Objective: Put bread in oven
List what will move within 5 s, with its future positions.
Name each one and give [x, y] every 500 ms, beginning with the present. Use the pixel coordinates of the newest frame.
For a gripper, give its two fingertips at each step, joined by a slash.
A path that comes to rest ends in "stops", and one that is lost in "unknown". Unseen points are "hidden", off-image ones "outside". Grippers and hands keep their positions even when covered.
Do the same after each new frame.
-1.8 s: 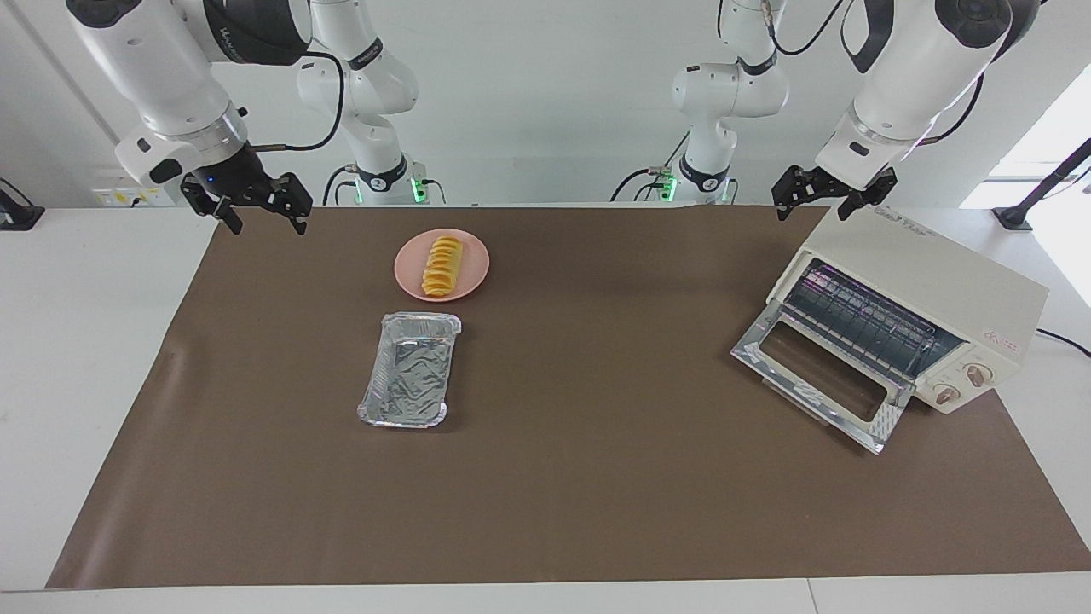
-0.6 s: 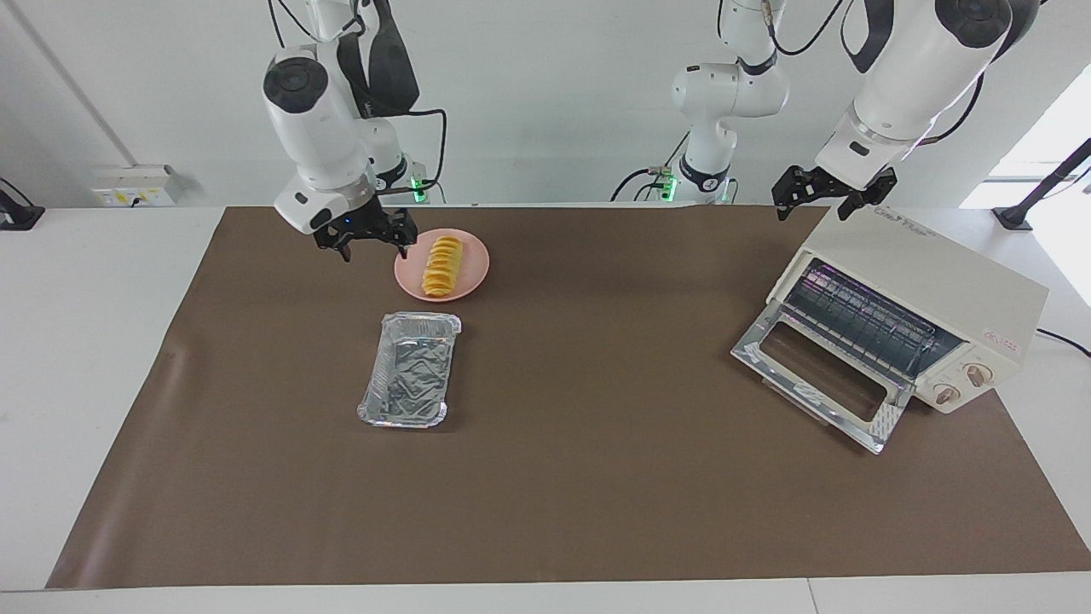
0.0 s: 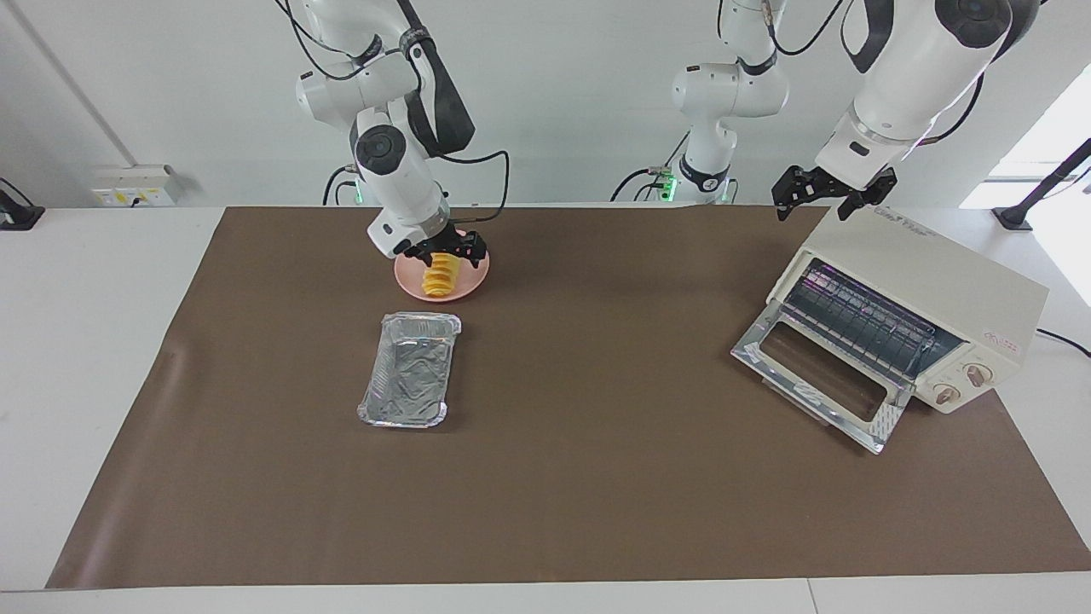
yellow ridged bread: [442, 266] [442, 266] [442, 266] [442, 264] [439, 273] [428, 312] [417, 352] [422, 367] [431, 372] stops
robot's right gripper: [430, 264]/[473, 265] [430, 266]/[470, 270] [427, 261]/[465, 266] [437, 264]/[453, 266] [431, 250]/[435, 250] [396, 282]/[401, 282] [407, 348]/[412, 347] [422, 363]/[428, 362] [348, 357]/[392, 349] stops

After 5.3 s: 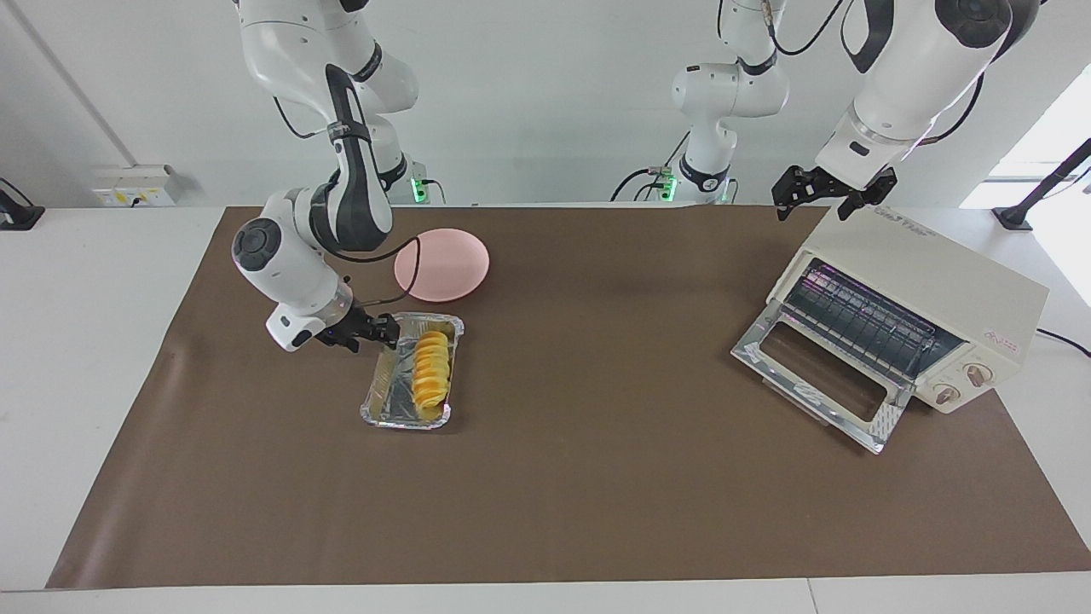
yellow ridged bread: [431, 372] [417, 380] [448, 379] [558, 359] [587, 361] stops
aluminium foil tray: [413, 372] [400, 381] [431, 377] [549, 359] [576, 359] [576, 360] [576, 360] [576, 360] [576, 360] [576, 360] [586, 357]
robot's left gripper: [784, 217]/[840, 216] [784, 217]/[840, 216] [784, 217]/[840, 216] [784, 217]/[840, 216] [784, 219]/[840, 218] [751, 236]/[809, 240] [583, 302]/[636, 304] [539, 333]/[588, 336] [521, 344]/[567, 345] [527, 352]/[562, 350] [553, 356]/[553, 356]
robot's right gripper: [356, 348]/[392, 346] [375, 347]/[376, 347] [456, 328]/[457, 328] [532, 331]/[533, 331] [536, 333]/[555, 328] [443, 327]/[493, 317] [291, 277]/[346, 271] [280, 257]/[335, 253] [270, 249]/[327, 246] [255, 238]/[314, 235] [252, 239]/[311, 237]

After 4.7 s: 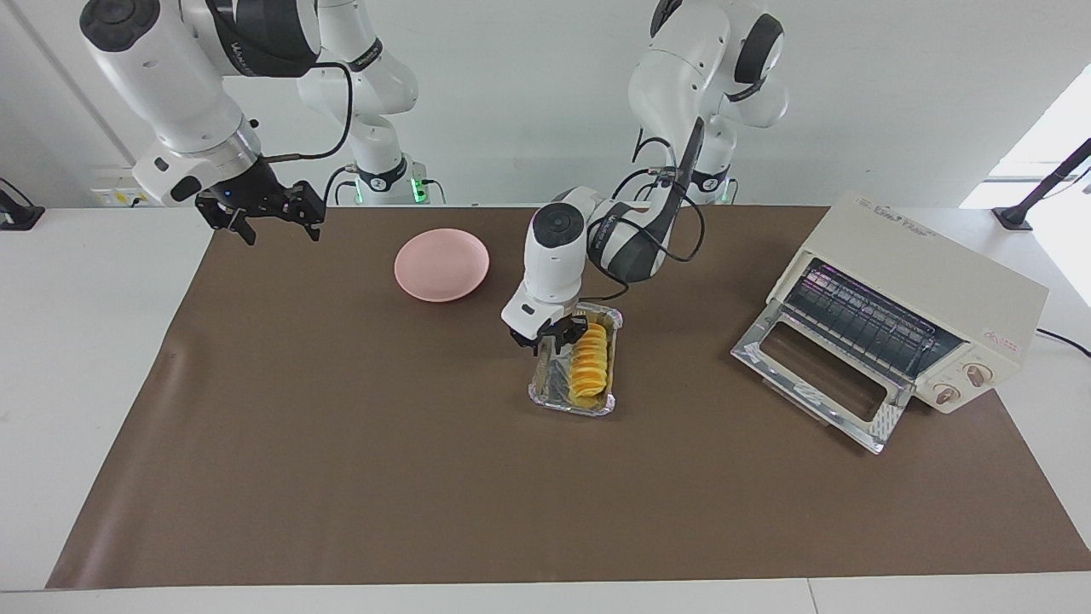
yellow ridged bread: [588, 362] [596, 354] [722, 338] [769, 330] [816, 323] [853, 315] [853, 311] [857, 314] stops
aluminium foil tray: [576, 360] [592, 355] [718, 341] [768, 336] [816, 330] [855, 324] [853, 321] [859, 322] [864, 322] stops
robot's left gripper: [537, 355]/[555, 353] [564, 352]/[565, 352] [685, 351]/[685, 351] [795, 366]/[795, 365] [842, 352]/[843, 351] [833, 339]/[833, 338] [833, 331]/[834, 331] [837, 340]/[838, 340] [843, 341]/[843, 340] [843, 347]/[851, 337] [852, 363]/[881, 325]

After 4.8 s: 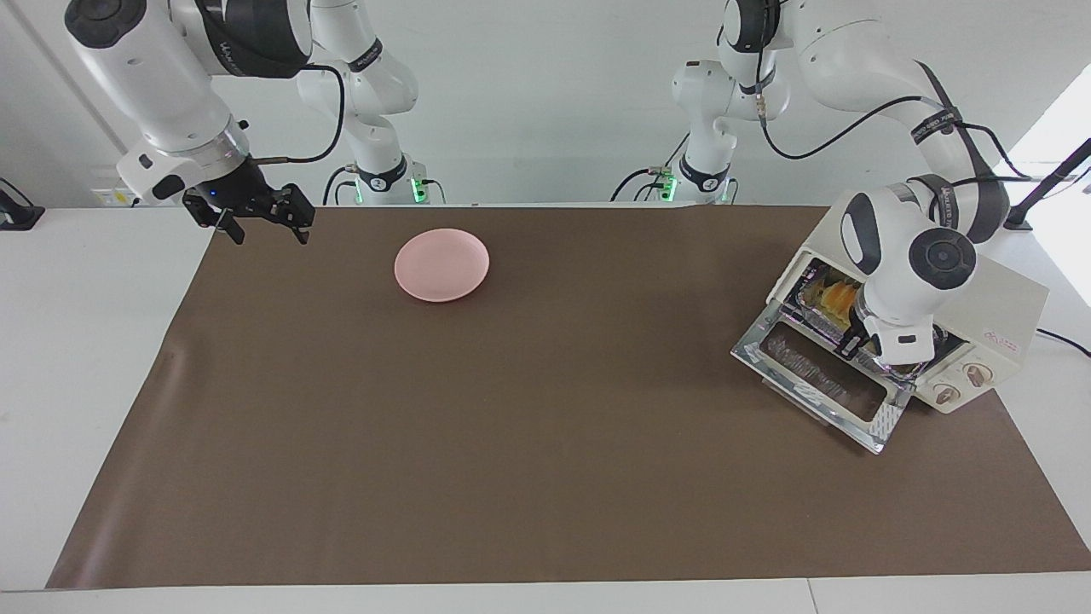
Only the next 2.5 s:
robot's left gripper: [846, 355]/[865, 331] [851, 351]/[882, 313] [852, 262]/[896, 236] [822, 218]/[874, 208] [814, 219]/[869, 217] [814, 224]/[870, 224]

